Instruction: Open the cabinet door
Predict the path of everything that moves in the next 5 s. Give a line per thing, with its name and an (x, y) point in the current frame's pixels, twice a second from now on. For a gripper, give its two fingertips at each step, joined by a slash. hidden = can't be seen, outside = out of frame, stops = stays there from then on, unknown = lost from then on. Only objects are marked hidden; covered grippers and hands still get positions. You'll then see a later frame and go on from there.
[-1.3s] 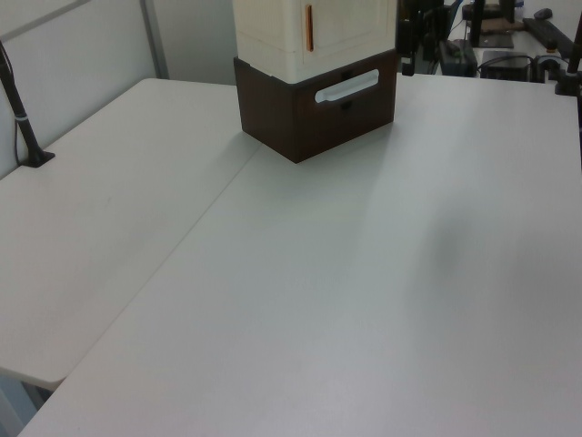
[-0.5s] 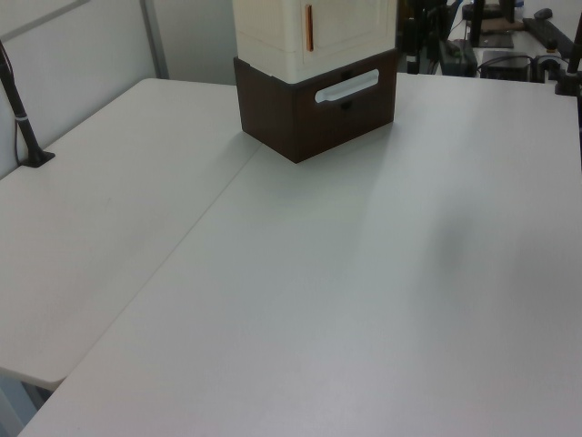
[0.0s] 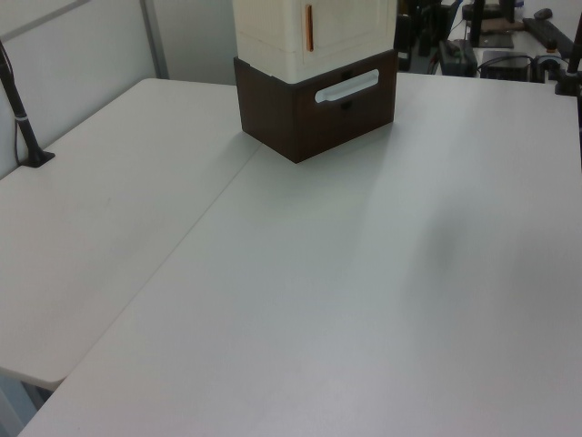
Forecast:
gripper: (423, 59)/(405, 73) (396, 45)/(375, 56) (365, 27)/(342, 34) (349, 13)/(326, 20) (330, 28)/(304, 37) (327, 16)/(306, 22) (321, 13)/(302, 20) (311, 15)/(304, 17) (309, 15)/(305, 16) (312, 16)/(308, 17) (327, 21)/(323, 22)

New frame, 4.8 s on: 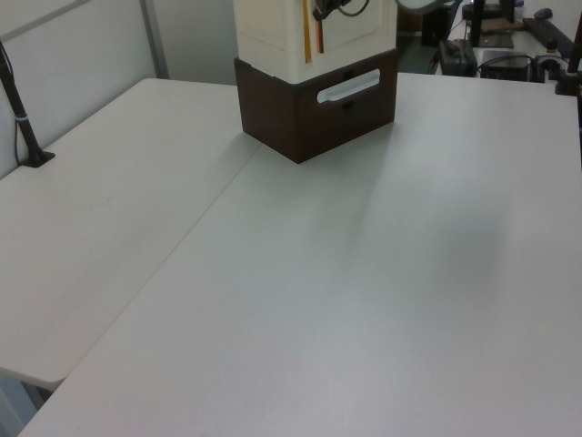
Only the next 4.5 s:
cream cabinet door with copper handle: (349, 20) (363, 23) (371, 25) (379, 25) (389, 25) (396, 25) (400, 25) stops
gripper: (319, 19)/(315, 20) (346, 24)/(343, 25) (372, 33)/(368, 34) (414, 46)/(406, 50) (461, 14)/(453, 17) (477, 9)/(474, 14) (465, 25)/(454, 36) (453, 43)/(443, 59) (447, 41)/(434, 55) (446, 38)/(430, 52)

